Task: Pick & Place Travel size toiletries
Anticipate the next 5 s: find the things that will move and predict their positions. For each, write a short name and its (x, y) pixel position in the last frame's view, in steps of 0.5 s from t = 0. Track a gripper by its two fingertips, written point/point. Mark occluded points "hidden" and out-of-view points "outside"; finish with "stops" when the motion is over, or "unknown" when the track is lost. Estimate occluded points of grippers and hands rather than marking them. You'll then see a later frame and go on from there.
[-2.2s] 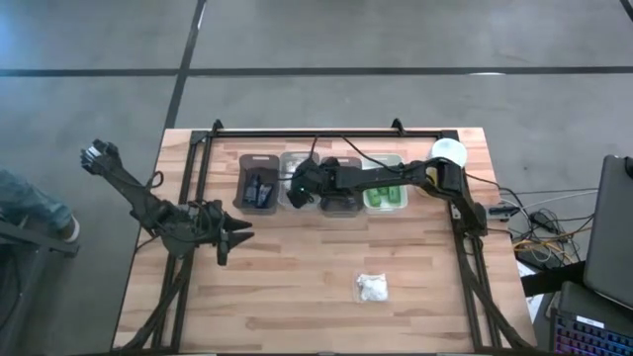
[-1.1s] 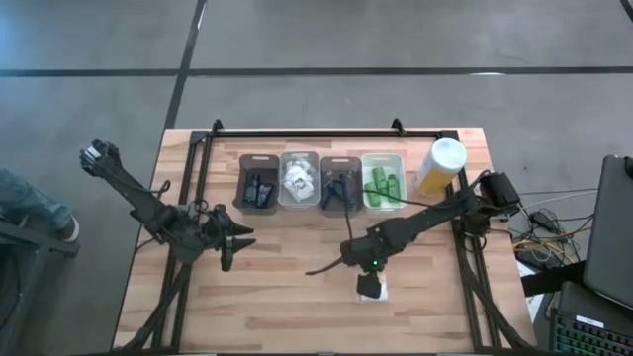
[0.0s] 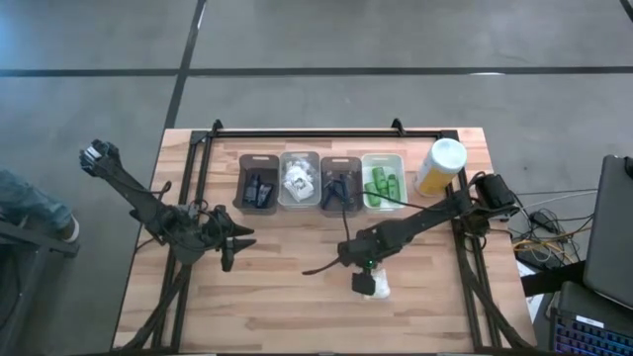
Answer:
white plastic packet: (375, 284) (378, 286) (379, 290) (362, 282) (327, 249) (296, 216) (295, 214) (295, 214) (295, 203) (295, 188) (298, 180)
robot's left gripper: (253, 232)/(255, 240) (253, 233)/(255, 241) (253, 232)/(255, 241) (253, 232)/(255, 241) (255, 225)/(257, 234) (262, 207)/(266, 216) (282, 202)/(286, 213) (290, 202)/(293, 209) (290, 197)/(291, 198) (290, 179)/(290, 179) (301, 183)/(302, 184)
robot's right gripper: (355, 283)/(357, 265) (363, 290)/(363, 276) (366, 291)/(366, 285) (358, 289)/(358, 289) (316, 221)/(316, 221) (301, 201)/(301, 201) (302, 198)/(302, 198) (300, 201)/(300, 201) (298, 205)/(303, 201) (312, 187)/(326, 176) (314, 188)/(331, 178)

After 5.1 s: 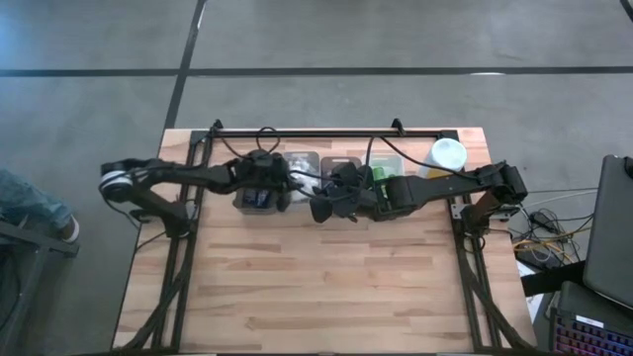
robot's left gripper: (303, 182)/(303, 183) (293, 175)/(296, 184) (273, 155)/(275, 162) (260, 179)/(258, 188) (251, 197)/(244, 205) (241, 209)/(232, 217) (242, 211)/(232, 216) (227, 214)/(215, 220) (227, 217)/(215, 223) (221, 225)/(207, 232) (225, 208)/(214, 217)
robot's right gripper: (314, 188)/(331, 178) (321, 191)/(336, 181) (324, 191)/(337, 182) (331, 210)/(338, 198) (353, 224)/(353, 212) (384, 222)/(380, 208) (391, 215)/(389, 200) (388, 217)/(388, 205) stops

